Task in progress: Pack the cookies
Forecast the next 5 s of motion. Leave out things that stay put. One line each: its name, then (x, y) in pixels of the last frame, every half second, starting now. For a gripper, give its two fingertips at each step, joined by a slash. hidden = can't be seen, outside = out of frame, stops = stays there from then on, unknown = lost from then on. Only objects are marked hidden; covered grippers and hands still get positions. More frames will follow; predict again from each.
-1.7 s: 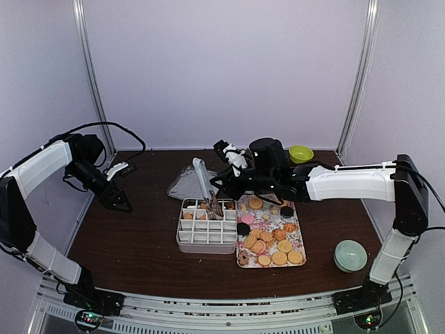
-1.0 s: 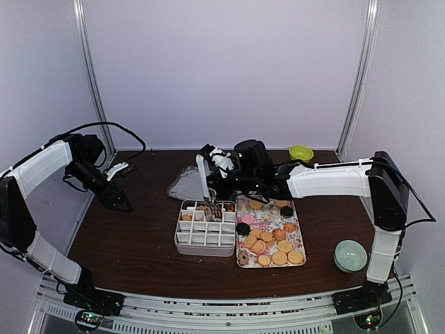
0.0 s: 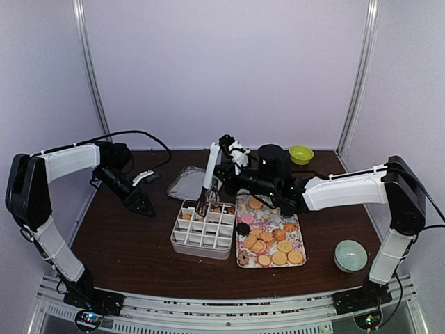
white-handled metal tongs: (210, 180) (214, 176) (201, 164) (192, 164) (184, 165) (179, 166) (180, 167) (181, 170) (181, 172) (200, 176) (245, 182)
robot's left gripper: (149, 211)/(155, 216) (164, 205)/(170, 211) (166, 192)/(160, 201) (164, 199)/(164, 199) (164, 199)/(164, 199) (166, 198)/(165, 198) (165, 199)/(165, 199) (164, 201)/(164, 201) (164, 203)/(164, 203) (165, 203)/(163, 206) (160, 197)/(160, 215)
robot's right gripper: (210, 168)/(211, 168) (216, 166)/(217, 165) (195, 151)/(196, 151) (182, 152)/(184, 151) (197, 161)/(208, 157) (186, 144)/(188, 143) (184, 151)/(185, 151) (187, 157)/(188, 156) (184, 156)/(184, 156) (190, 163)/(190, 161) (226, 170)/(229, 168)

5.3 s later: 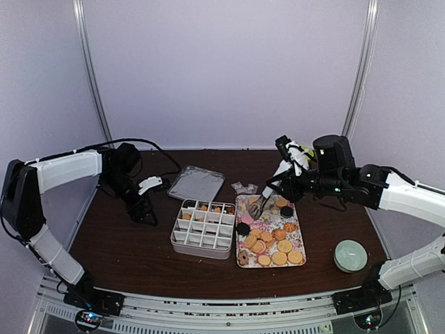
white-handled metal tongs: (273, 186) (298, 187) (299, 189) (300, 192) (303, 202) (303, 210) (301, 210) (297, 196) (263, 193) (244, 194) (240, 202)
robot's left gripper: (153, 210)/(157, 224) (164, 221)/(169, 233) (175, 227)/(178, 238) (156, 211)/(161, 222) (150, 206)/(155, 217) (149, 204)/(154, 216) (149, 203)/(154, 215) (148, 203)/(153, 215) (144, 204)/(151, 215) stops
robot's right gripper: (267, 182)/(272, 179) (296, 180)/(302, 178) (302, 180)/(308, 179) (295, 187)/(300, 185) (297, 195)/(308, 191) (299, 194)/(308, 191) (294, 195)/(301, 192) (290, 179)/(298, 175) (250, 174)/(257, 169) (231, 172)/(239, 167) (229, 176)/(238, 169)

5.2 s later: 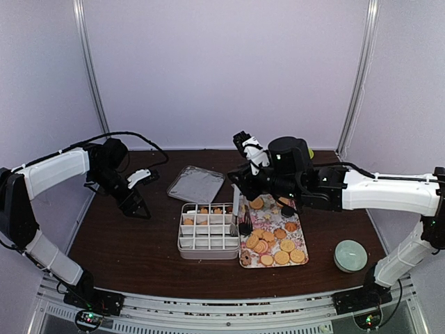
white-handled metal tongs: (239, 206) (208, 227) (196, 265) (191, 273) (191, 273) (191, 273) (191, 275) (175, 230) (169, 146) (159, 129) (156, 127)
robot's left gripper: (143, 206)/(150, 217) (144, 206)/(150, 217) (148, 203)/(153, 213) (147, 205)/(152, 215) (131, 200)/(139, 215) (104, 184)/(118, 203) (103, 188)/(117, 207) (110, 177)/(121, 196) (141, 183)/(134, 201) (143, 171)/(132, 183) (145, 178)/(145, 179)
robot's right gripper: (229, 174)/(238, 169) (243, 169)/(249, 165) (220, 190)/(227, 182) (192, 244)/(195, 231) (189, 268)/(192, 259) (192, 273)/(195, 264) (198, 272)/(199, 271) (180, 225)/(181, 224) (170, 156)/(172, 155) (160, 134)/(161, 134) (154, 135)/(158, 134)

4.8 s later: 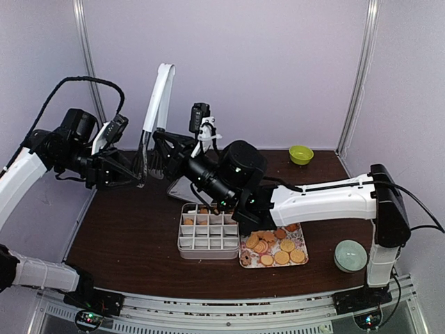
white-handled metal tongs: (155, 127) (157, 128) (158, 134) (158, 136) (159, 138) (163, 142) (167, 142) (171, 149) (174, 154) (176, 157) (180, 160)
robot's left gripper: (145, 176)/(139, 181) (146, 179)/(146, 179) (144, 187)/(144, 187) (141, 190)/(141, 190) (141, 192)/(141, 192) (140, 192)/(140, 192) (146, 189)/(146, 189) (147, 195)/(147, 195) (145, 204)/(145, 204) (146, 206)/(146, 206) (150, 201)/(150, 202)
robot's right gripper: (157, 133)/(158, 133) (163, 150)/(188, 140) (183, 122)/(196, 121) (148, 150)/(157, 145) (158, 156)/(159, 155) (161, 161)/(162, 160) (156, 177)/(170, 165) (172, 157)/(184, 147) (170, 146)/(176, 138) (172, 160)/(176, 154) (170, 155)/(175, 152)

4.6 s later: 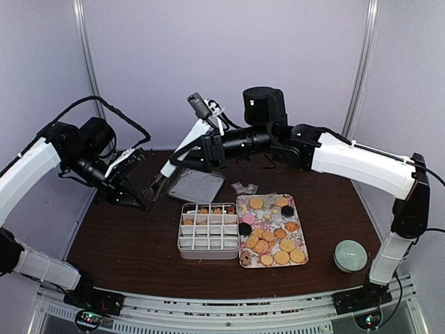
white-handled metal tongs: (177, 157) (180, 161) (200, 170) (252, 179) (292, 188) (294, 194) (296, 199) (298, 197) (295, 191) (295, 193) (298, 199)
robot's left gripper: (146, 206)/(146, 206) (151, 198)/(150, 201) (146, 184)/(146, 207) (127, 179)/(135, 196) (127, 180)/(136, 197) stops
robot's right gripper: (171, 160)/(175, 155) (170, 155)/(175, 151) (195, 166)/(202, 160) (260, 191)/(270, 184) (284, 193)/(295, 187) (288, 198)/(299, 193) (288, 203)/(299, 199) (293, 201)/(302, 198) (290, 189)/(298, 187) (290, 194)/(298, 192) (291, 201)/(304, 198)

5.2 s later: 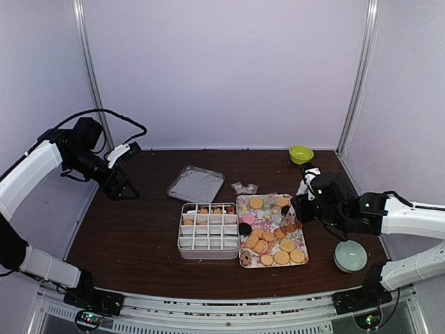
white-handled metal tongs: (298, 200) (300, 199) (301, 198) (300, 198) (298, 198) (297, 198) (297, 198) (300, 199) (290, 190) (264, 177) (186, 189)
orange swirl cookie: (280, 234) (276, 231) (273, 228) stops
orange swirl cookie: (290, 228) (290, 227) (289, 227) (288, 227) (287, 228) (285, 229) (284, 229) (284, 229) (277, 220) (253, 206) (186, 223)
robot's right gripper: (291, 201)/(304, 198) (295, 195)/(304, 194) (295, 195)/(305, 194) (291, 194)/(300, 193) (290, 194)/(298, 192) (288, 191)/(299, 189) (289, 196)/(302, 195) (293, 197)/(304, 197) (297, 195)/(307, 194) (256, 167)/(266, 165) (179, 189)/(189, 184)

